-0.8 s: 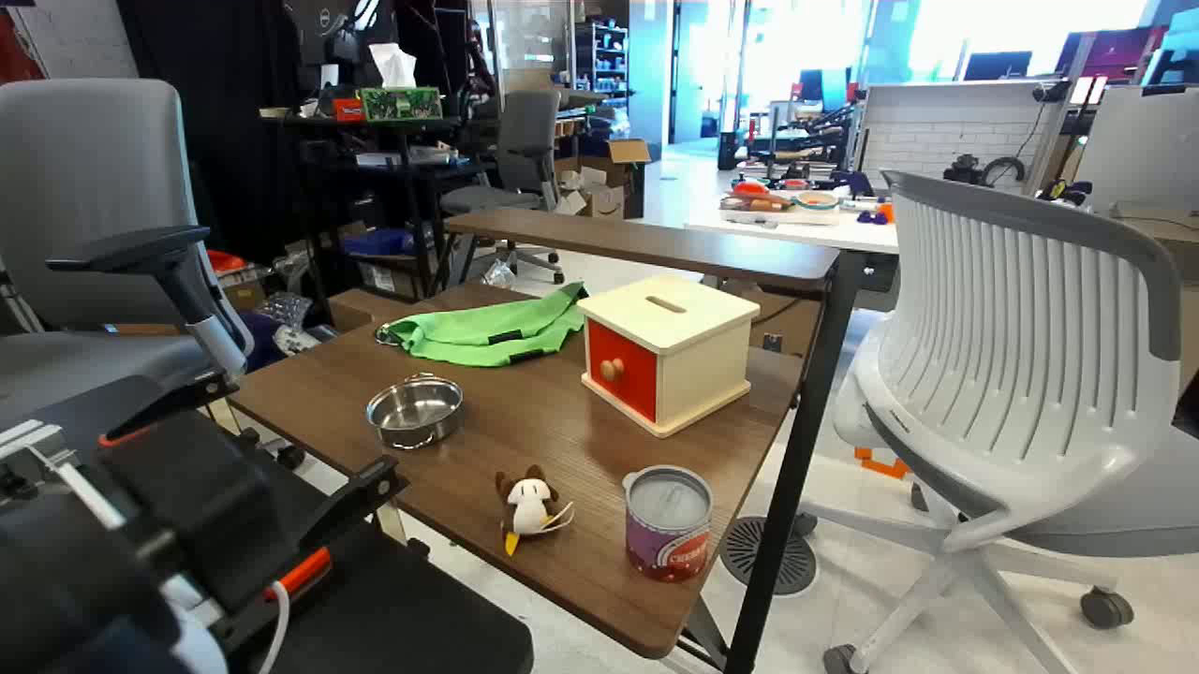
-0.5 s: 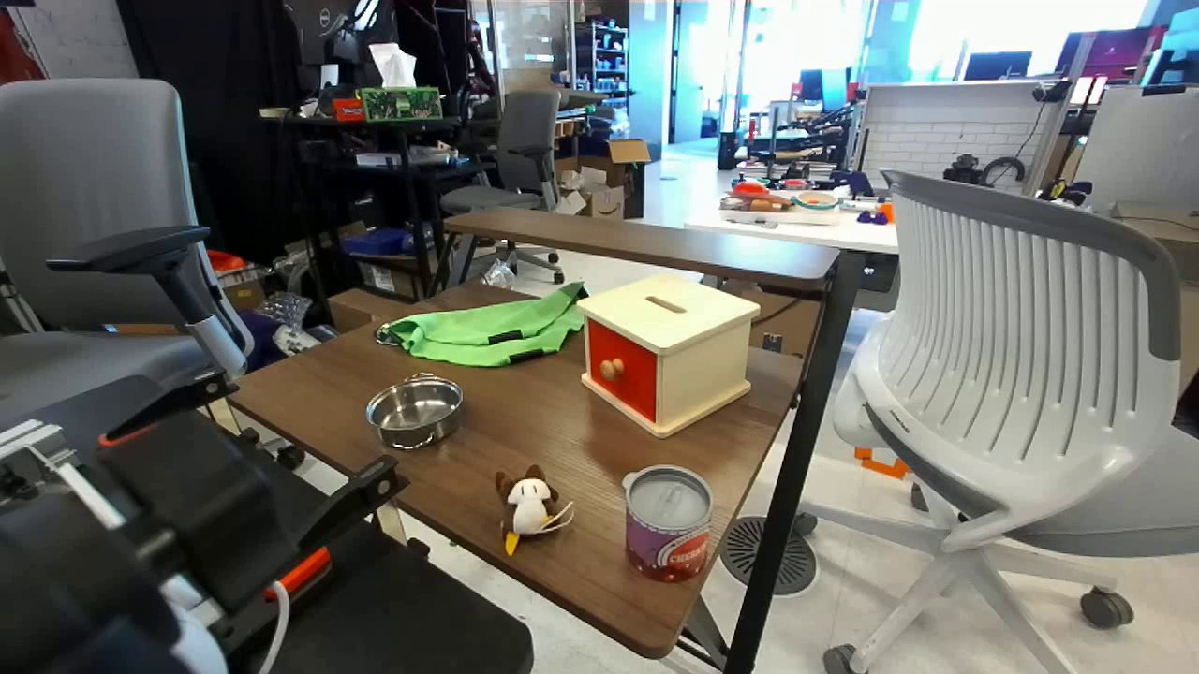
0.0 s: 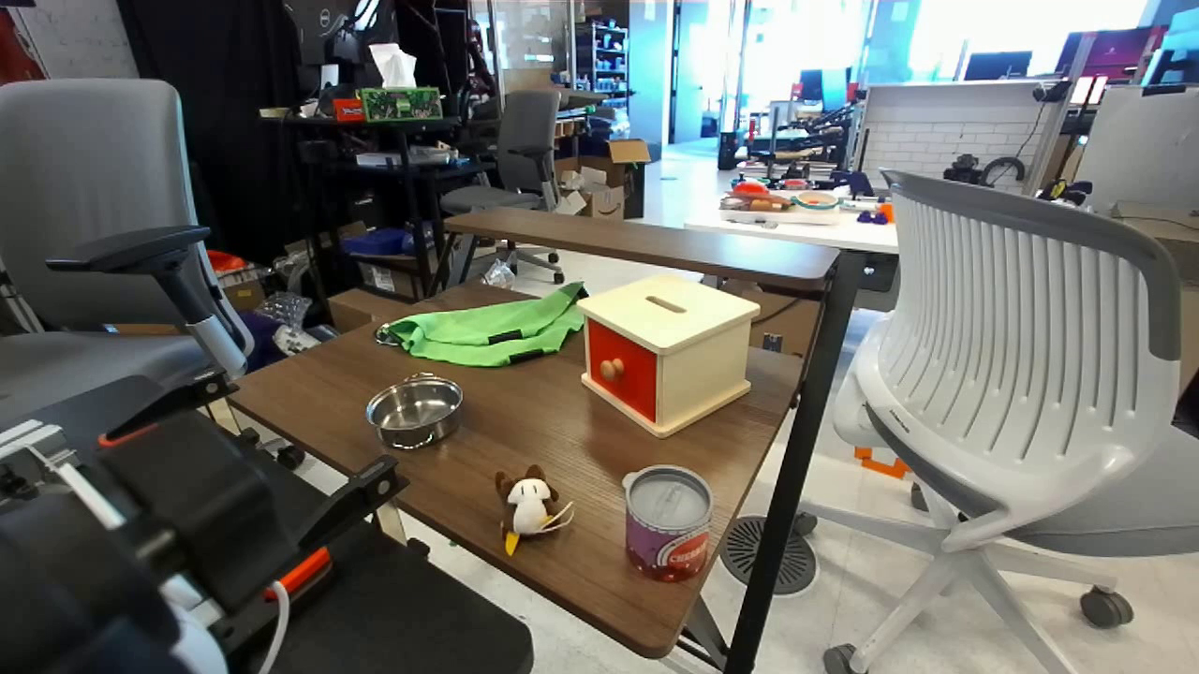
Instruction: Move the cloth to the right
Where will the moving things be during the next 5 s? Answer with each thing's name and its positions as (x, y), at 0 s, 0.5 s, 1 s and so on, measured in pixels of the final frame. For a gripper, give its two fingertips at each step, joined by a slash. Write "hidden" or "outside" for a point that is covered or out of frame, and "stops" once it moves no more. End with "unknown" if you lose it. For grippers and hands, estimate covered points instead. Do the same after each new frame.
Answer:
green cloth: (489, 330) (489, 330) (489, 330) (489, 330) (489, 330) (489, 330) (489, 330) (489, 331) (489, 334) (480, 354) (468, 375)
gripper: outside (324, 146)/(291, 145) (402, 219)/(374, 204) (447, 220)/(421, 201) (454, 277)/(434, 254) (477, 297)/(457, 276) (505, 323)/(484, 302) (509, 347)/(489, 327) (511, 356)/(490, 336) (503, 389)/(479, 367) (489, 410)/(464, 387)

